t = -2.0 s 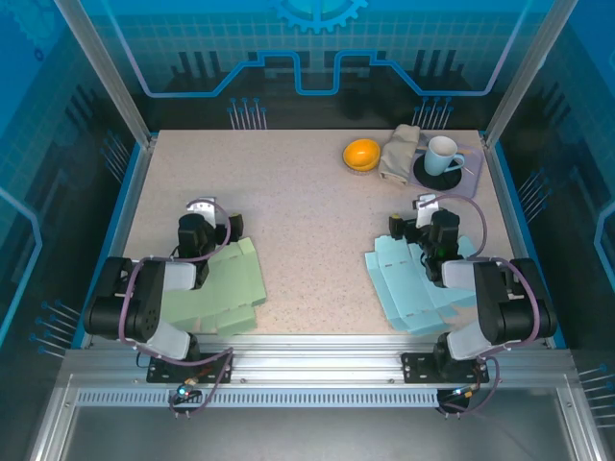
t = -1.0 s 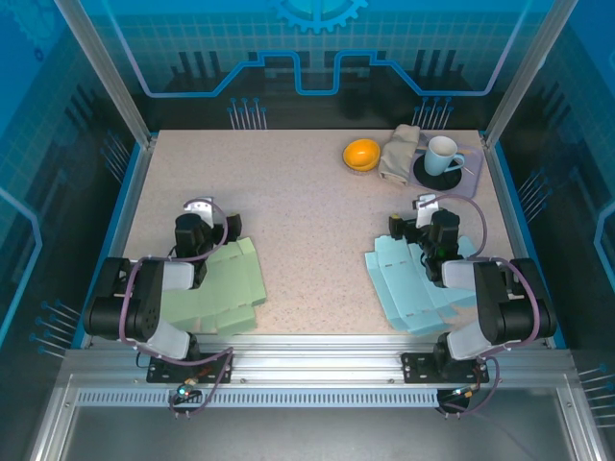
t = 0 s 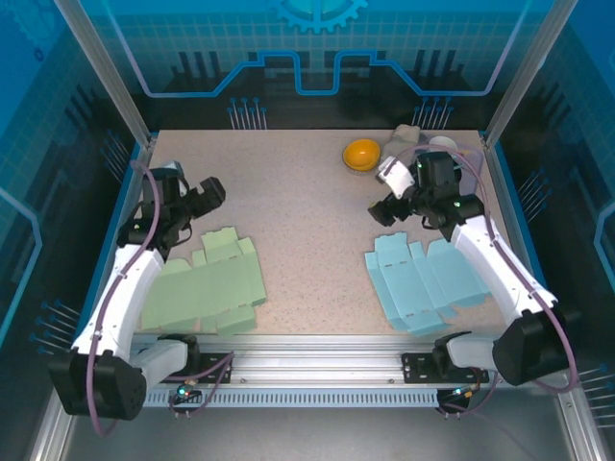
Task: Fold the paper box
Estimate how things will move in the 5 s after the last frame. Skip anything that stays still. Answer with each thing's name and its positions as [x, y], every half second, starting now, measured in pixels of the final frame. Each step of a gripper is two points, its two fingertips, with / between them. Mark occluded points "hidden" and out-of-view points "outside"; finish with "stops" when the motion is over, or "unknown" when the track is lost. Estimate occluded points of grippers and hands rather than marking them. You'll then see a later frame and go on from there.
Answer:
light blue paper box: [427, 279] [427, 279] [427, 280] [427, 280] [428, 280] [422, 281] [380, 223] [346, 191] [327, 201] [319, 213] [316, 217]
robot's left gripper: [184, 204]/[215, 188] [195, 232]/[226, 219] [200, 234]/[233, 224] [200, 234]/[233, 224] [200, 234]/[234, 224] [200, 234]/[233, 224] [218, 218]/[248, 211] [243, 199]/[270, 197] [254, 202]/[281, 200] [259, 193]/[275, 197] [269, 200]/[269, 201]
robot's right gripper: [374, 205]/[397, 180] [376, 238]/[376, 219] [378, 244]/[375, 230] [377, 250]/[375, 241] [380, 253]/[378, 245] [381, 240]/[381, 240] [379, 162]/[379, 162] [393, 153]/[393, 153] [378, 170]/[378, 170] [371, 180]/[371, 180] [370, 182]/[373, 178]

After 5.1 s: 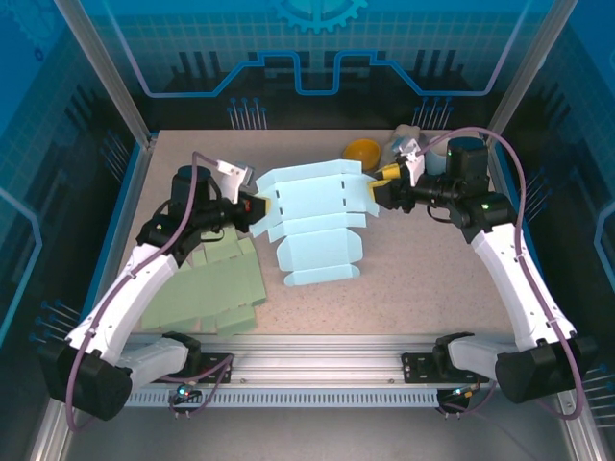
light blue paper box: [315, 218] [308, 229] [309, 237] [311, 245] [311, 246] [312, 248] [313, 249] [315, 248] [324, 241] [326, 245] [325, 247]
robot's left gripper: [268, 202]/[269, 202] [271, 211]/[272, 211] [271, 222]/[272, 223] [276, 226]/[277, 227] [277, 227]/[278, 228] [278, 228]/[278, 229] [279, 229]/[280, 229] [276, 225]/[281, 231] [263, 198]/[277, 210] [281, 195]/[294, 208] [296, 207]/[308, 221]
robot's right gripper: [369, 186]/[376, 176] [335, 192]/[339, 167] [332, 203]/[330, 182] [333, 205]/[332, 191] [334, 205]/[333, 195] [335, 204]/[334, 199] [338, 205]/[337, 200] [340, 205]/[340, 205] [355, 201]/[355, 201] [360, 207]/[360, 207] [358, 207]/[358, 207]

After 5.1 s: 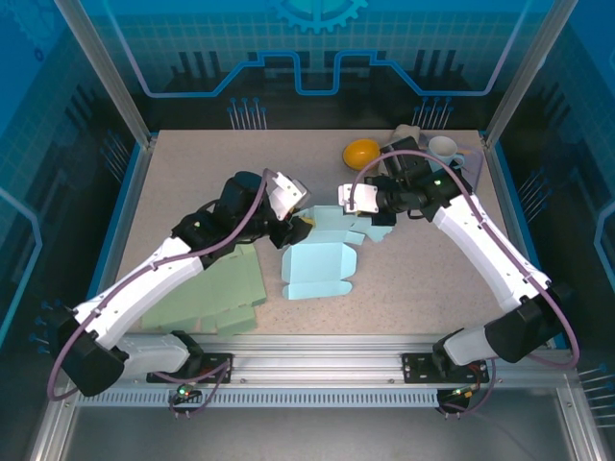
light blue paper box: [325, 247] [315, 257] [326, 259] [335, 252] [335, 245] [332, 248] [330, 250] [331, 249] [332, 250] [341, 247] [342, 247]
robot's left gripper: [300, 209]/[311, 223] [306, 214]/[314, 225] [304, 217]/[311, 226] [267, 212]/[276, 215] [296, 233]/[304, 234] [297, 227]/[307, 226] [289, 229]/[304, 230] [288, 233]/[303, 234] [301, 241]/[314, 240] [299, 237]/[313, 235] [263, 225]/[280, 224]
robot's right gripper: [357, 208]/[357, 208] [352, 220]/[352, 220] [355, 221]/[355, 221] [361, 208]/[361, 208] [360, 211]/[360, 211] [359, 217]/[359, 217] [360, 218]/[360, 218] [360, 217]/[360, 217] [361, 218]/[361, 218] [367, 216]/[367, 216] [368, 209]/[368, 209]

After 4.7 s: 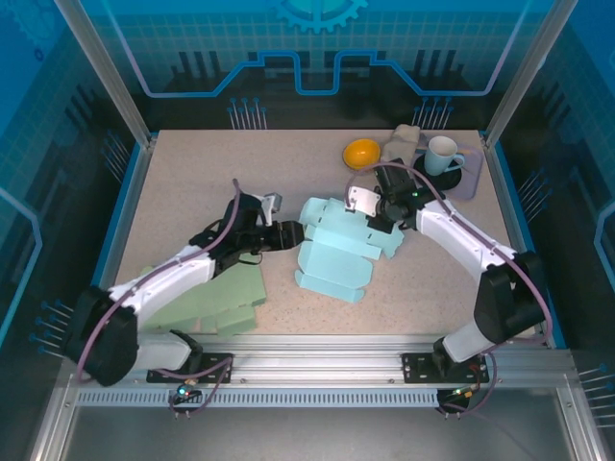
robot's left gripper: [289, 235]/[304, 233] [257, 224]/[275, 223] [264, 244]/[280, 243] [277, 238]/[289, 239] [284, 240]/[294, 242] [286, 245]/[300, 248] [291, 243]/[306, 246] [302, 243]/[315, 246] [308, 240]/[320, 243] [307, 232]/[321, 236] [303, 227]/[310, 229]
robot's right gripper: [371, 212]/[371, 212] [364, 211]/[364, 211] [357, 213]/[357, 213] [353, 213]/[353, 213] [350, 210]/[350, 210] [351, 211]/[351, 211] [352, 212]/[352, 212] [351, 213]/[351, 213] stops

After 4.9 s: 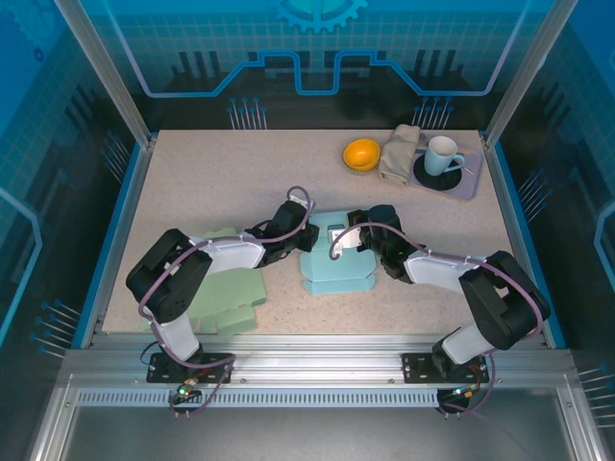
robot's left gripper: [304, 228]/[312, 230] [298, 226]/[300, 226] [297, 227]/[299, 227] [288, 228]/[304, 230] [294, 238]/[309, 241] [300, 235]/[303, 235] [296, 236]/[303, 238] [293, 230]/[310, 233] [299, 236]/[311, 239] [303, 230]/[305, 231] [299, 231]/[307, 232]

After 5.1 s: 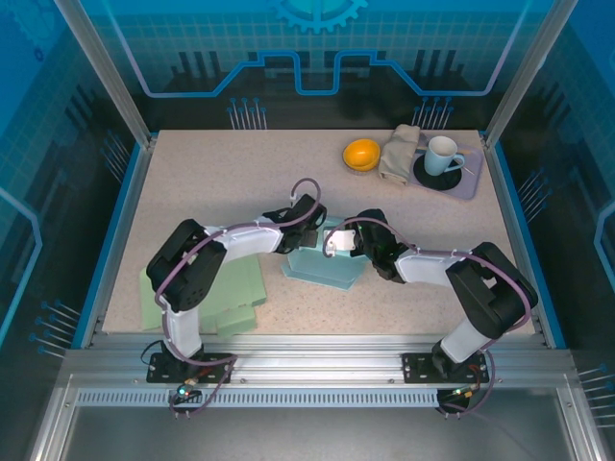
robot's left gripper: [297, 231]/[307, 232] [290, 238]/[307, 240] [291, 234]/[308, 236] [296, 228]/[308, 230] [297, 230]/[299, 230] [297, 230]/[303, 231] [296, 232]/[309, 234] [294, 248]/[304, 249] [299, 244]/[300, 244] [297, 242]/[298, 242] [291, 240]/[300, 240]

